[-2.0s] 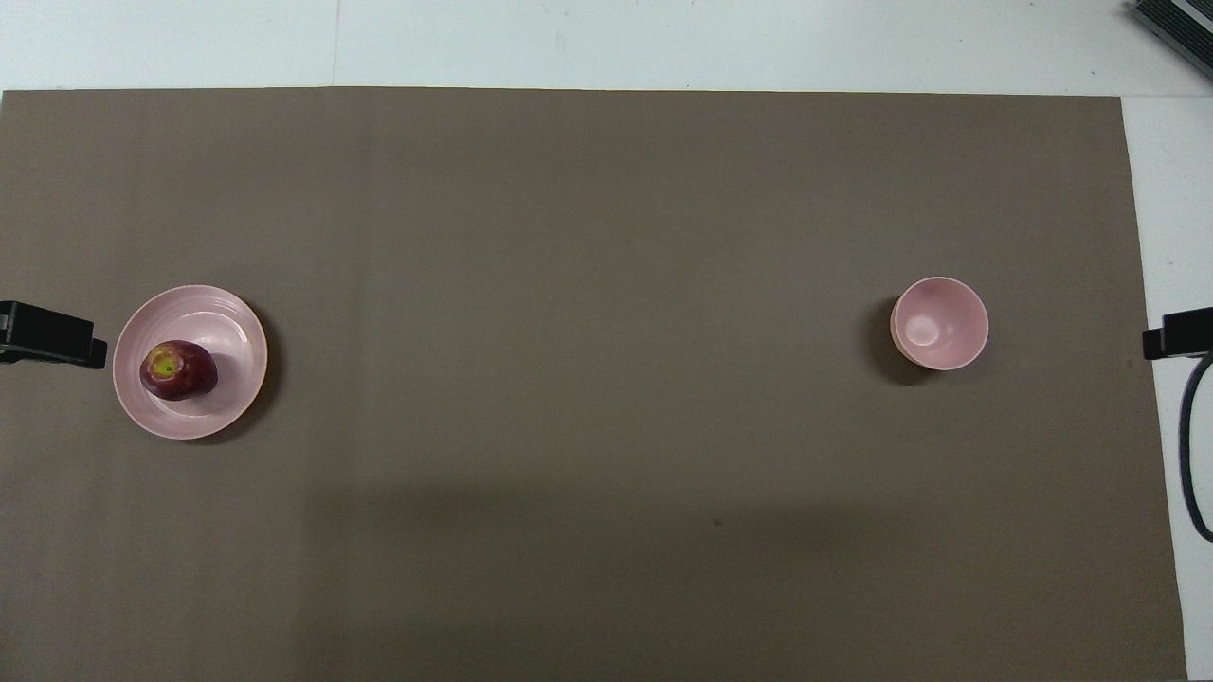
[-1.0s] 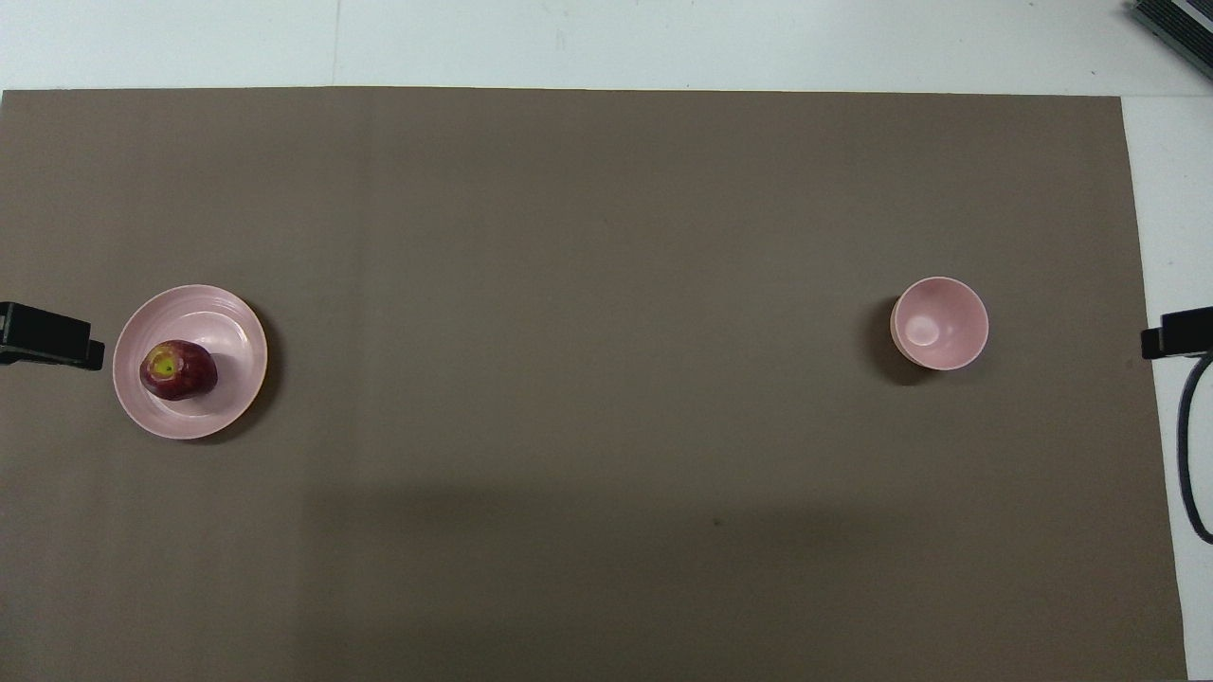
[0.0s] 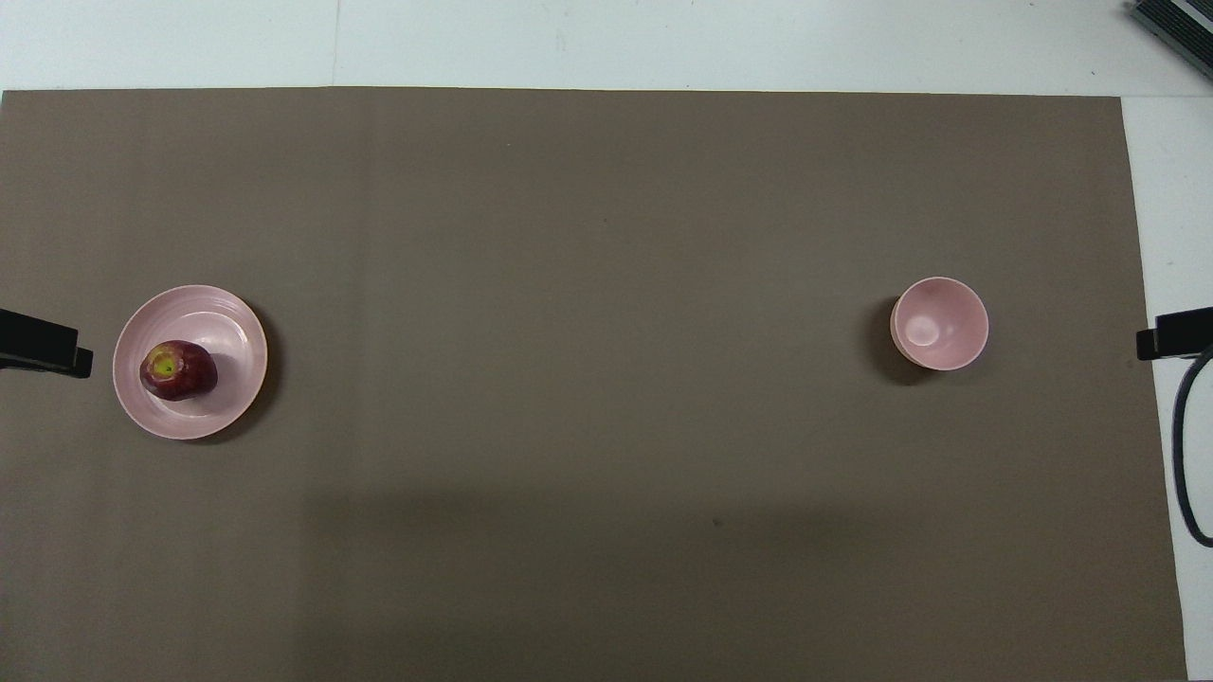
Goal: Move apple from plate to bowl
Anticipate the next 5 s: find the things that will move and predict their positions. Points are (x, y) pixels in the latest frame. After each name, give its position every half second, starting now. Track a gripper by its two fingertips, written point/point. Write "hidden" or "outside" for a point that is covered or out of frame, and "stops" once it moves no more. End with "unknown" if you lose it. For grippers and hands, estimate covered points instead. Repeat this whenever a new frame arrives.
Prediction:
dark red apple: (178, 369) (178, 369) (178, 369) (178, 369) (178, 369) (177, 369) (174, 369) (163, 362) (151, 348) (160, 343) (197, 354)
robot's left gripper: (61, 374)/outside (51, 377)/outside (91, 379)/(3, 372) (141, 381)/(63, 373) (191, 378)/(123, 372) (206, 375)/(140, 368) (208, 367)/(143, 361) (202, 366)/(146, 361) (173, 339)/(114, 338) (200, 331)/(144, 340) (227, 346)/(173, 364)
robot's right gripper: outside/(1148, 354) outside/(1153, 358) outside/(1148, 359) outside/(1148, 356) outside/(1148, 361) outside/(1147, 362) outside/(1145, 366) outside/(1145, 378) outside/(1128, 389) (1129, 375)/(1076, 389) (991, 349)/(953, 368)

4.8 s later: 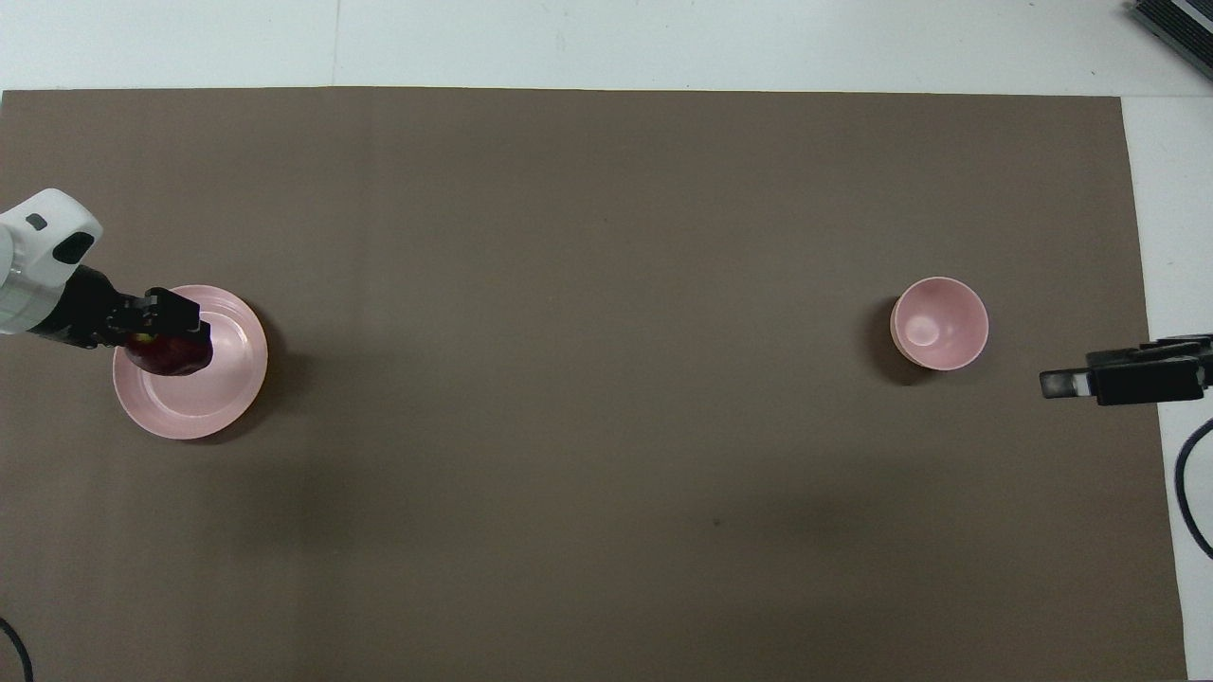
dark red apple: (169, 345) (235, 366) (308, 385) (493, 392) (652, 402) (694, 404) (742, 442) (785, 477) (802, 483) stops
robot's left gripper: (208, 335)/(153, 348) (277, 358)/(227, 386) (417, 358)/(376, 406) (543, 363)/(508, 426) (672, 359)/(645, 432) (702, 360)/(691, 441) (771, 424)/(757, 503) (793, 429)/(784, 510) (807, 435)/(801, 517) stops
robot's right gripper: (1053, 359)/(1013, 377) (933, 357)/(903, 370) (893, 374)/(873, 379) (835, 418)/(815, 426) (812, 457)/(792, 456) (797, 461)/(779, 451) (788, 459)/(777, 438) (788, 461)/(776, 442) (789, 481)/(777, 470) stops

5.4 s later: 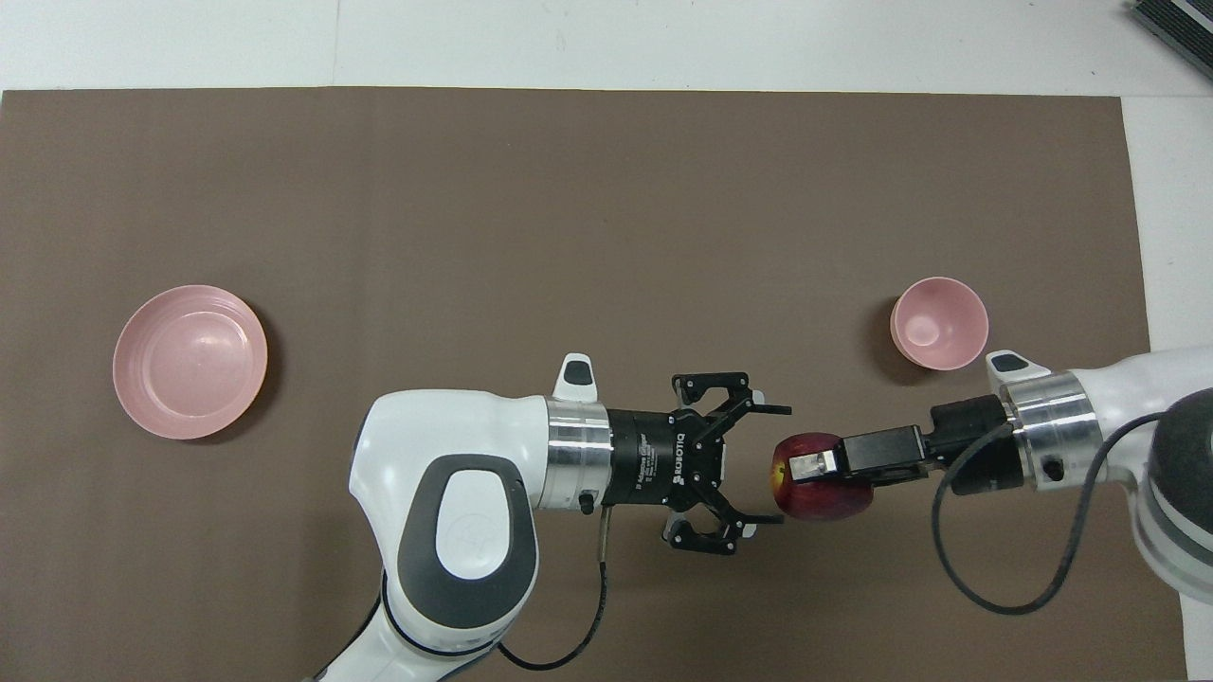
dark red apple: (823, 477) (871, 459) (912, 433) (944, 351) (954, 304) (951, 309) (950, 314) (947, 319) (945, 321) (943, 323) (936, 328)
robot's left gripper: (789, 413)/(784, 513) (674, 370)/(649, 459) (585, 358)/(539, 429) (495, 354)/(436, 408) (360, 344)/(288, 378) (219, 313)/(134, 310) (115, 308)/(9, 288) (88, 329)/outside (89, 330)/outside (88, 353)/outside (85, 356)/outside
robot's right gripper: (805, 479)/(789, 469) (892, 447)/(861, 444) (970, 374)/(920, 389) (990, 295)/(933, 331) (989, 285)/(938, 326) (978, 291)/(929, 331) (978, 300)/(930, 338) stops

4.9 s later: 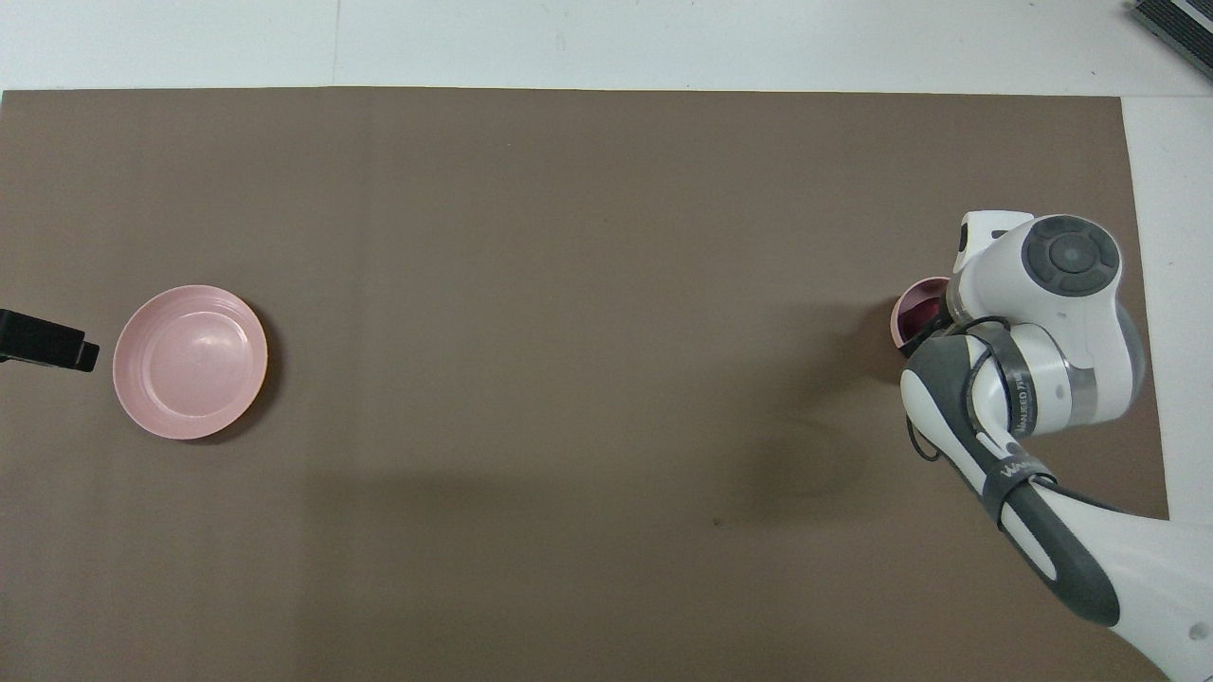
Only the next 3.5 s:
robot's left gripper: (83, 356)/outside (89, 356)/outside (107, 349)/outside (90, 351)/outside (90, 352)/outside (89, 349)/outside (85, 342)/outside (86, 340)/outside
robot's right gripper: (977, 303)/(924, 345) (991, 288)/(923, 318) (1045, 313)/(959, 323) (1181, 339)/(1071, 343) outside/(1126, 369) outside/(1117, 388) stops

